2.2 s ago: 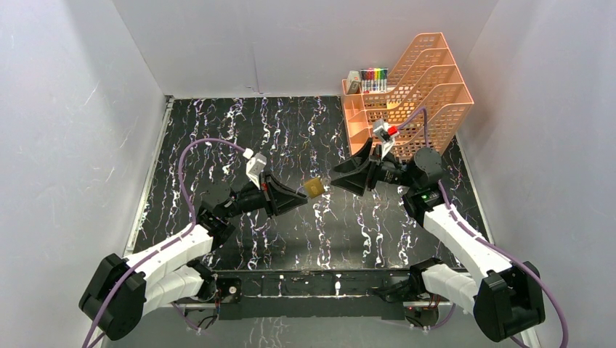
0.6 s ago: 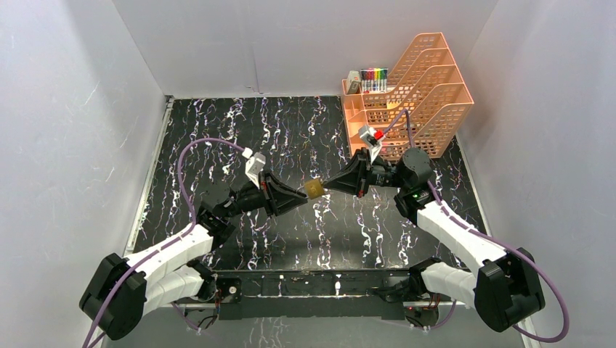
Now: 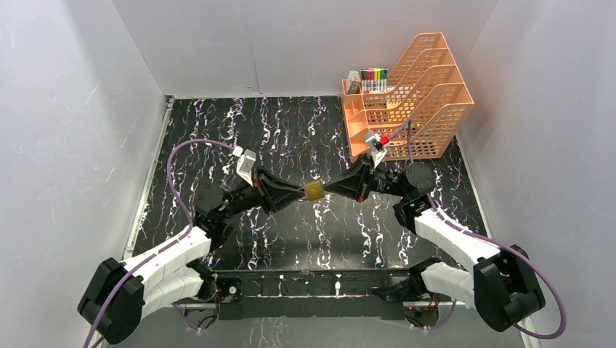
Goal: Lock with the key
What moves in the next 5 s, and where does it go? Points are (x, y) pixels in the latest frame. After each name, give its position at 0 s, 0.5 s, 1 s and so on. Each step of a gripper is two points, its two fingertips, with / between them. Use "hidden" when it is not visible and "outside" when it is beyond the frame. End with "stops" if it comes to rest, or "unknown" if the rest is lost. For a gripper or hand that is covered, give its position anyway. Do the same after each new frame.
large brass padlock: (312, 191) (312, 193) (308, 193) (301, 177) (297, 167) (299, 178) (300, 190) stops
small silver key: (324, 187) (324, 190) (337, 184) (349, 175) (352, 173) (353, 176) (352, 185) (353, 189) stops
robot's left gripper: (304, 189)/(305, 192) (304, 192)/(304, 193) (299, 192)/(299, 193) (296, 169)/(296, 170) (294, 170)/(295, 170) (296, 177)/(298, 177) (300, 184)/(301, 184) (301, 185)/(302, 185) (300, 188)/(301, 188) stops
robot's right gripper: (324, 185)/(324, 185) (325, 187)/(325, 187) (341, 179)/(341, 179) (350, 176)/(350, 176) (356, 171)/(356, 171) (356, 175)/(356, 175) (356, 185)/(356, 185) (356, 189)/(356, 189) stops

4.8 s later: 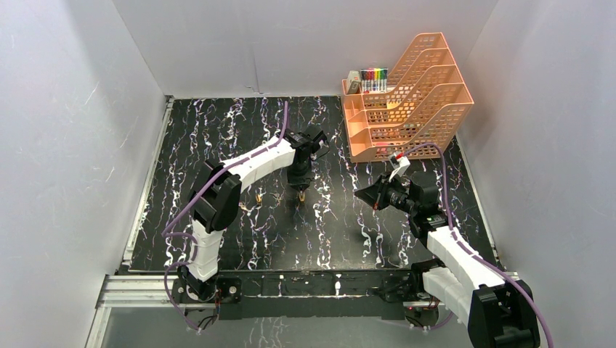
small silver key: (353, 193) (353, 193) (348, 193) (330, 192) (311, 190) (309, 193) (307, 195) (306, 198) (304, 199) stops
robot's left gripper: (300, 191)/(302, 190) (301, 190)/(303, 189) (300, 187)/(306, 187) (292, 176)/(306, 175) (251, 174)/(268, 170) (237, 183)/(256, 179) (234, 185)/(253, 180) stops
robot's right gripper: (356, 192)/(356, 192) (356, 192)/(356, 192) (356, 192)/(356, 192) (351, 194)/(351, 194) (327, 196)/(327, 196) (311, 189)/(311, 189) (305, 191)/(305, 191) (310, 195)/(310, 195) (308, 195)/(308, 195) (305, 197)/(305, 197) (305, 200)/(305, 200)

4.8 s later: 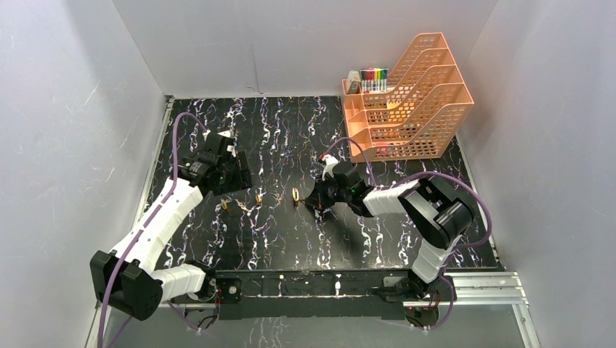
robot's right gripper: (306, 202)/(306, 202) (304, 209)/(304, 209) (304, 210)/(304, 210) (302, 210)/(302, 210) (300, 209)/(300, 209) (299, 208)/(299, 208) (297, 205)/(297, 205) (297, 203)/(297, 203) (299, 205)/(299, 205) (310, 207)/(310, 207) (316, 191)/(316, 191)

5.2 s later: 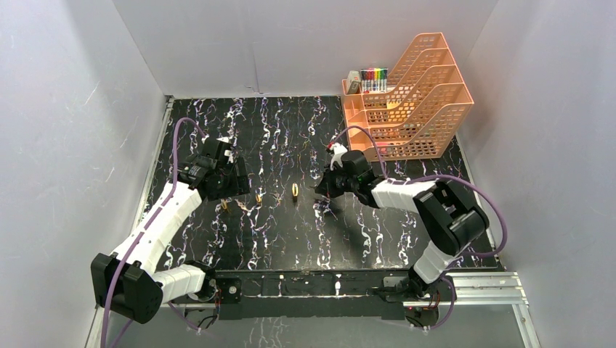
robot's left gripper: (226, 195)/(247, 190) (225, 195)/(247, 190) (230, 192)/(251, 187) (233, 177)/(253, 174) (219, 174)/(241, 173) (211, 178)/(237, 172) (215, 204)/(237, 194) (221, 211)/(234, 205) (219, 215)/(228, 211) (219, 212)/(227, 209) (220, 206)/(226, 204)
robot's right gripper: (315, 190)/(315, 190) (314, 192)/(315, 191) (313, 192)/(322, 189) (328, 168)/(351, 161) (372, 158)/(401, 159) (381, 166)/(410, 168) (391, 169)/(421, 172) (387, 173)/(416, 175) stops

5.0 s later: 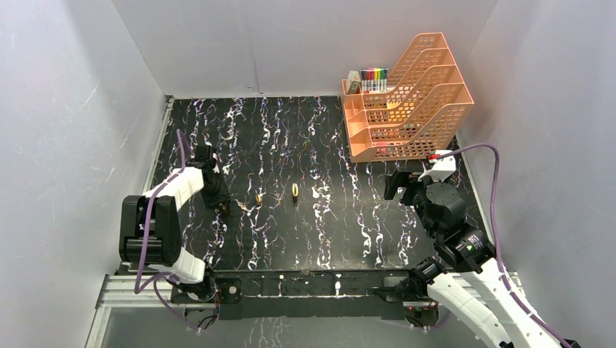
robot's left gripper: (219, 207)/(226, 204) (221, 206)/(225, 204) (226, 205)/(229, 203) (225, 205)/(235, 201) (216, 191)/(240, 182) (202, 168)/(230, 162) (199, 163)/(227, 160) stops

